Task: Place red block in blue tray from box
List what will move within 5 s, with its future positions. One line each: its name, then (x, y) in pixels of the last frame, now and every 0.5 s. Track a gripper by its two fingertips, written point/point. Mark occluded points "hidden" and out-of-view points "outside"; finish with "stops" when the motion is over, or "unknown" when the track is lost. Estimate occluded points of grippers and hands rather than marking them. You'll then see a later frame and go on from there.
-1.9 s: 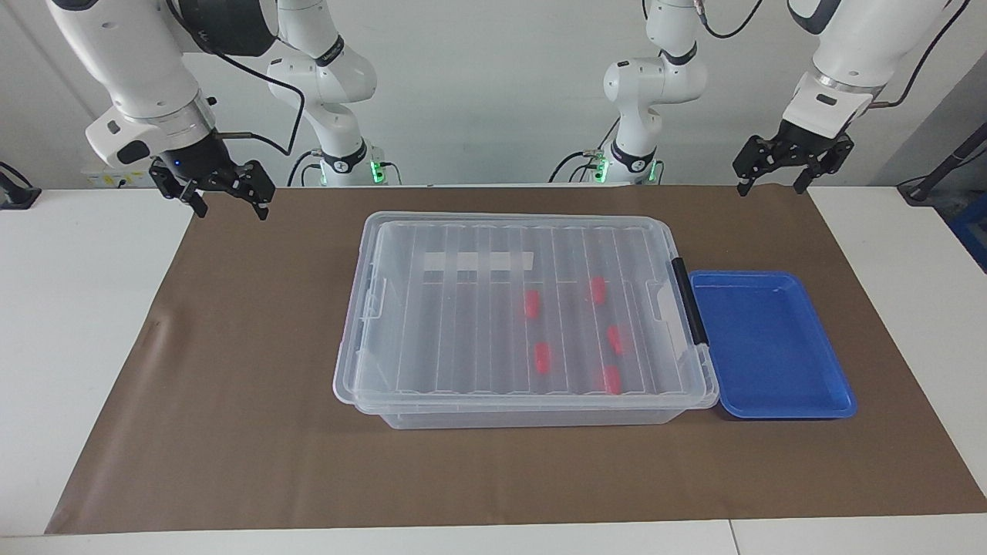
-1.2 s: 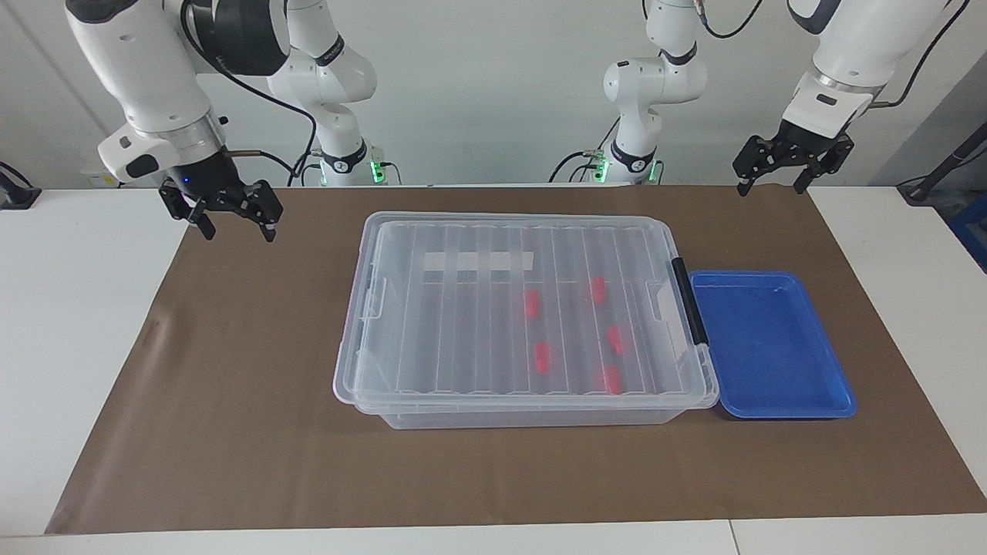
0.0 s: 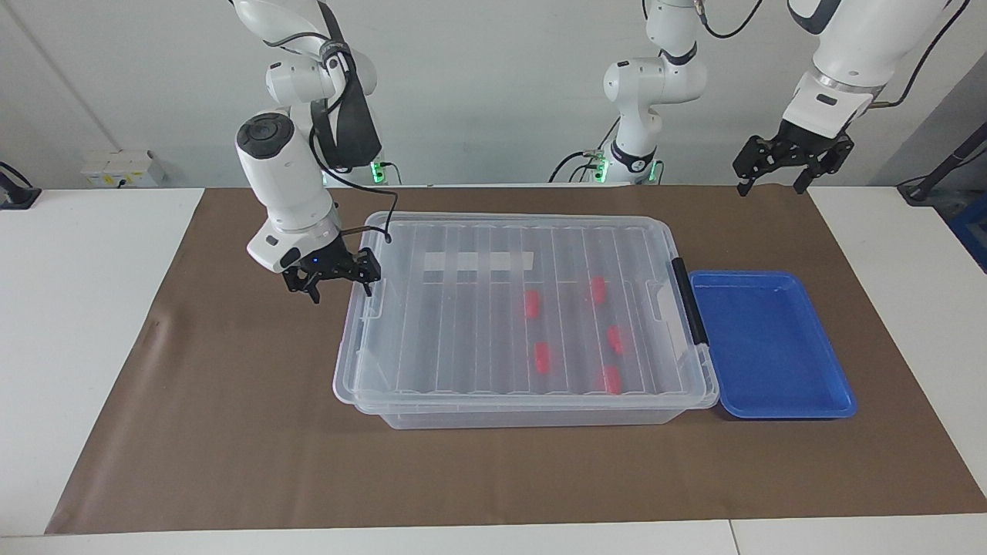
clear plastic lid: (521, 308) (508, 308) (482, 310) (457, 310) (438, 308) (425, 308) (419, 308) (414, 308) stops
robot's left gripper: (746, 191)/(799, 188) (747, 192)/(800, 189) (749, 207)/(797, 198) (699, 231)/(745, 221) (638, 270)/(685, 261) (636, 307)/(680, 297) (633, 321)/(675, 311) (605, 332)/(646, 323) (596, 345)/(635, 336) (598, 346)/(636, 337) (608, 347)/(626, 344)
robot's right gripper: (319, 299)/(367, 293) (304, 301)/(352, 296) (277, 299)/(326, 298) (252, 295)/(303, 296) (233, 289)/(283, 292) (220, 285)/(270, 290) (215, 283)/(264, 289) (211, 282)/(260, 288) (208, 280)/(257, 287) (200, 263)/(252, 270) (192, 216)/(246, 221)

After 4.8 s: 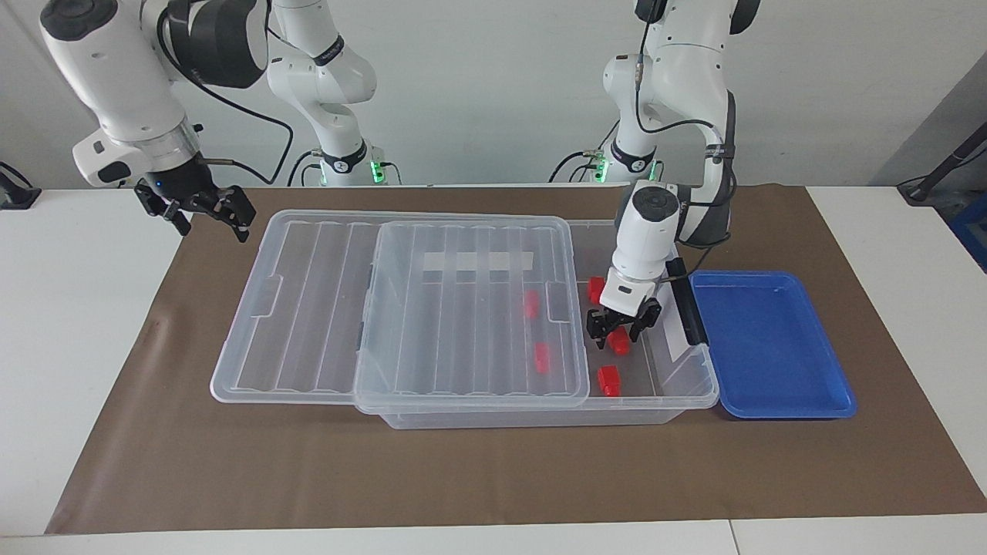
clear plastic lid: (410, 308) (410, 308) (410, 308) (410, 308) (410, 308) (410, 308) (410, 308) (410, 308) (410, 308) (416, 308) (440, 308)
red block: (618, 341) (621, 342) (629, 335) (640, 324) (677, 291) (757, 278) (811, 298) (796, 322) (774, 331) (763, 336) (760, 335)
robot's left gripper: (602, 347)/(632, 340) (611, 347)/(626, 344) (622, 340)/(637, 336) (631, 329)/(646, 324) (659, 290)/(675, 284) (750, 269)/(769, 267) (812, 297)/(830, 296) (792, 321)/(809, 320) (760, 337)/(776, 336) (759, 341)/(773, 340) (754, 333)/(796, 330)
robot's right gripper: (188, 230)/(243, 236) (192, 212)/(246, 217) (210, 214)/(265, 218) (209, 214)/(264, 218) (209, 214)/(263, 218) (208, 214)/(262, 219) (185, 237)/(221, 240) (199, 287)/(199, 287) (217, 311)/(218, 311) (240, 314)/(240, 314) (271, 315)/(272, 315)

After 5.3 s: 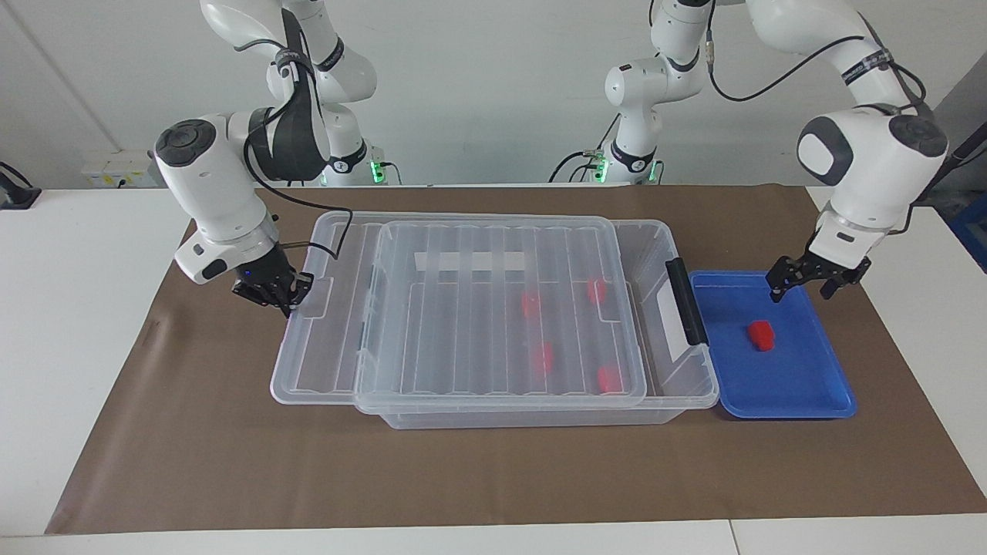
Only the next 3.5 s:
clear plastic lid: (461, 308) (493, 308) (513, 308) (521, 308) stops
robot's left gripper: (779, 299)/(826, 296) (792, 245)/(844, 242) (767, 209)/(822, 208) (750, 210)/(805, 209) (754, 206)/(807, 204) (748, 209)/(800, 208) stops
robot's right gripper: (291, 314)/(292, 314) (322, 312)/(322, 312) (343, 311)/(343, 311) (349, 310)/(349, 310) (296, 306)/(320, 306) (213, 247)/(267, 252) (197, 208)/(253, 215) (201, 211)/(257, 216)

